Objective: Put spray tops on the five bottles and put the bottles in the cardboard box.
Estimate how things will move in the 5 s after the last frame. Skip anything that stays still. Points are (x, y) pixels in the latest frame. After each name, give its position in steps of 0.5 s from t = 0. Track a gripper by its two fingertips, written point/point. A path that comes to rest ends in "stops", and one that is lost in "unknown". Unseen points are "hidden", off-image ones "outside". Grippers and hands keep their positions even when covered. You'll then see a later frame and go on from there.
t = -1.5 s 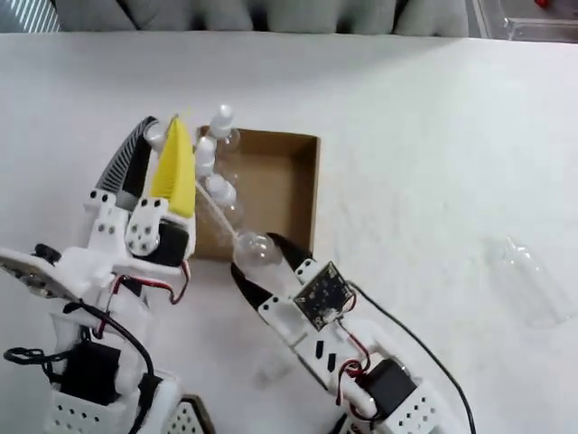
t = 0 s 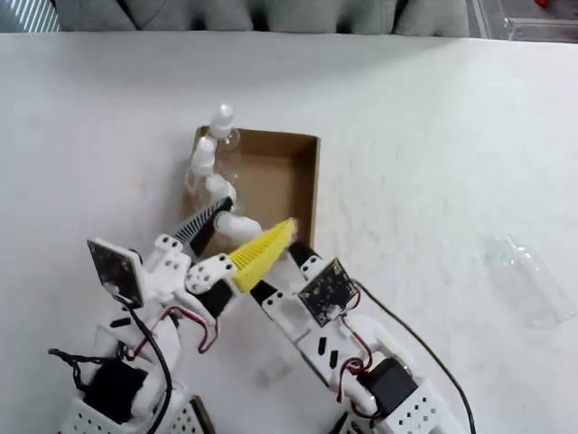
clear plastic bottle: (276, 267) (302, 228) (327, 190) (352, 152) (317, 171) (282, 190) (287, 182) (302, 168) (304, 158) (304, 152) (303, 152)
white spray top: (241, 229) (287, 181) (332, 134) (377, 86) (345, 129) (312, 171) (310, 164) (317, 145) (316, 127) (312, 114) (310, 112)
left gripper: (229, 198)/(294, 220) (247, 211)/(292, 227) (266, 225)/(291, 234) (284, 238)/(289, 241) (282, 236)/(289, 241) (280, 234)/(289, 241) (229, 242)/(238, 247) (166, 252)/(175, 254) (144, 250)/(152, 252) stops
right gripper: (238, 270)/(284, 237) (270, 219)/(319, 197) (301, 168)/(355, 157) (332, 118)/(390, 118) (299, 147)/(359, 144) (265, 176)/(328, 170) (273, 165)/(329, 160) (292, 144)/(339, 141) (290, 135)/(334, 133) (288, 128)/(330, 128) (286, 128)/(328, 127)

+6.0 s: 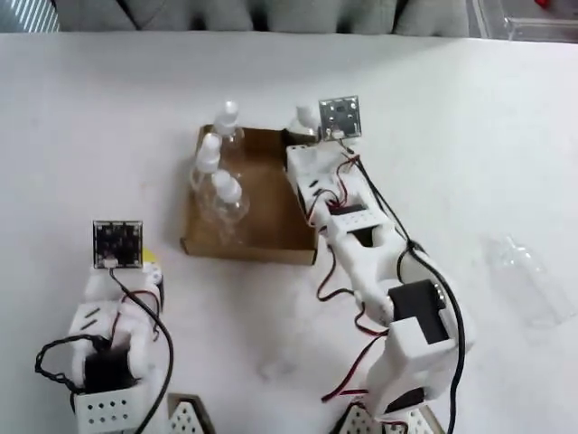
white spray top: (305, 116) (302, 123) (299, 128) (300, 127) (302, 125) (303, 124) (317, 111) (316, 99) stops
right gripper: (284, 130)/(325, 129) (284, 137)/(325, 134) (283, 143)/(325, 138) (283, 143)/(330, 138) (283, 143)/(346, 136) (283, 143)/(355, 135) (288, 140)/(360, 129) (288, 143)/(358, 131) (289, 149)/(358, 136) (301, 152)/(364, 140) (364, 140)/(396, 138)

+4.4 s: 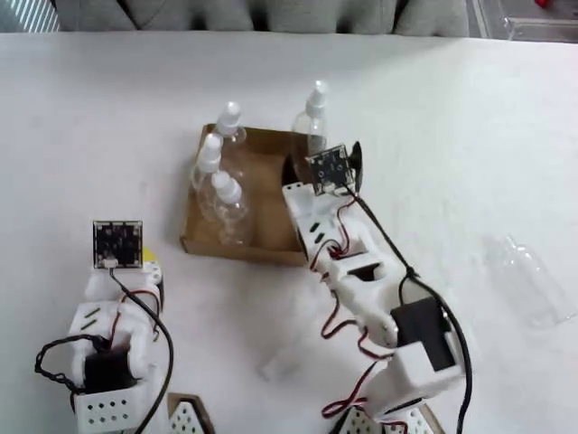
left gripper: (144, 250)/(151, 251) (144, 250)/(151, 251) (144, 250)/(151, 251) (144, 250)/(151, 251) (144, 250)/(151, 251) (144, 250)/(151, 251) (144, 250)/(151, 251) (144, 250)/(151, 251) (143, 248)/(151, 250) (228, 314)/(235, 322) (253, 335)/(269, 355)
right gripper: (289, 155)/(358, 141) (351, 143)/(390, 138) (426, 175)/(448, 175) (490, 238)/(515, 237) (507, 250)/(538, 245) (501, 267)/(542, 259) (497, 273)/(545, 262) (488, 291)/(542, 275) (475, 307)/(535, 289) (480, 304)/(538, 288) (488, 302)/(546, 286)

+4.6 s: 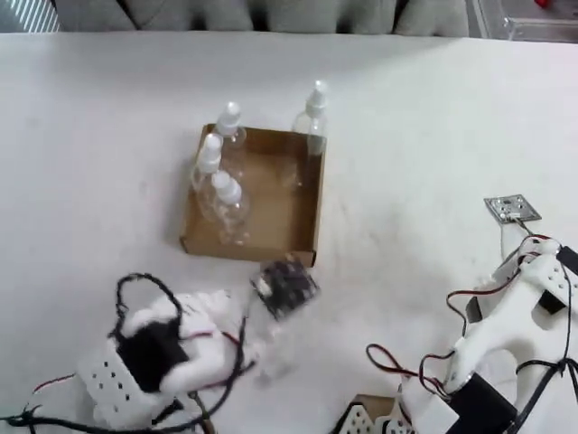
white spray top: (283, 360) (283, 360) (283, 360) (285, 352) (286, 343) hidden hidden hidden hidden hidden hidden
left gripper: (246, 327)/(252, 336) (255, 337)/(273, 360) (265, 346)/(294, 383) (266, 344)/(289, 374) (268, 343)/(285, 365) (259, 332)/(269, 355) (243, 316)/(247, 344) (224, 300)/(232, 322) (228, 295)/(255, 319) (238, 293)/(287, 322) (235, 302)/(289, 335)
right gripper: (480, 304)/(538, 288) (490, 302)/(547, 286) (500, 300)/(556, 285) (500, 301)/(556, 286) (499, 302)/(555, 286) (499, 302)/(555, 287) (499, 303)/(555, 287) (499, 303)/(555, 288) (496, 304)/(551, 289) (491, 306)/(547, 290) (490, 306)/(545, 290)

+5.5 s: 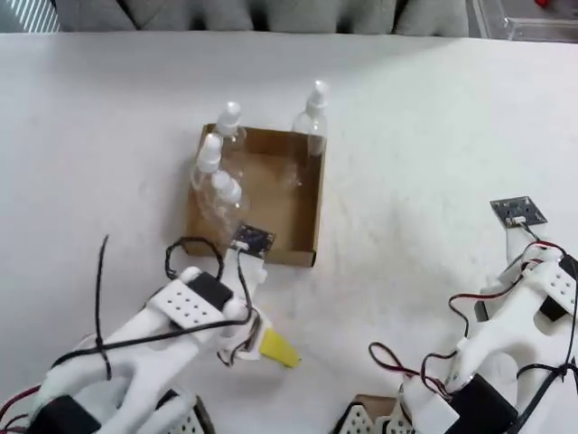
left gripper: (237, 314)/(299, 363) (241, 304)/(309, 328) (244, 302)/(298, 310) (238, 297)/(303, 302) (242, 296)/(276, 298) (235, 287)/(258, 288) (213, 263)/(233, 263) (211, 266)/(231, 266) stops
right gripper: (490, 306)/(545, 290) (485, 309)/(542, 294) (485, 309)/(542, 294) (485, 309)/(542, 294) (484, 310)/(541, 294) (481, 312)/(539, 298) (489, 313)/(547, 307) (516, 308)/(569, 308) (518, 306)/(570, 307) (521, 302)/(572, 305) (522, 301)/(570, 303)

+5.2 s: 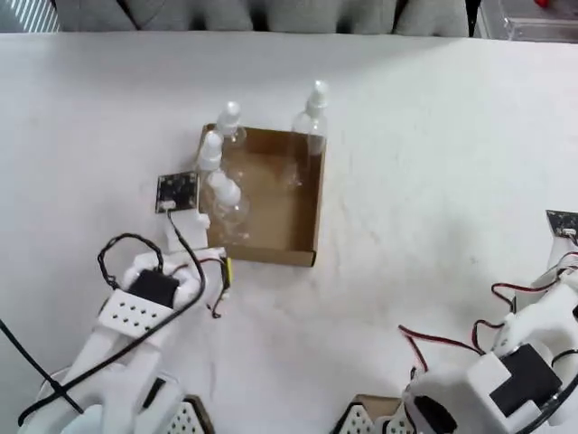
clear plastic bottle: hidden hidden hidden hidden hidden (404, 195) (331, 207) (294, 226) (288, 233) stops
white spray top: hidden hidden hidden hidden hidden (142, 190) (116, 139) (109, 89) (157, 76) (197, 88) (214, 99)
left gripper: (211, 268)/(230, 269) (211, 268)/(230, 269) (199, 257)/(217, 257) (182, 240)/(200, 239) (154, 203)/(173, 202) (126, 160)/(144, 159) (86, 97)/(104, 93) (76, 43)/(94, 37) (126, 23)/(147, 19) (175, 38)/(195, 36) (198, 55)/(216, 52)
right gripper: (522, 300)/(569, 303) (526, 295)/(565, 295) (522, 296)/(562, 297) (510, 291)/(553, 293) (447, 236)/(494, 240) (377, 191)/(427, 191) (303, 208)/(350, 190) (267, 227)/(315, 205) (261, 235)/(307, 211) stops

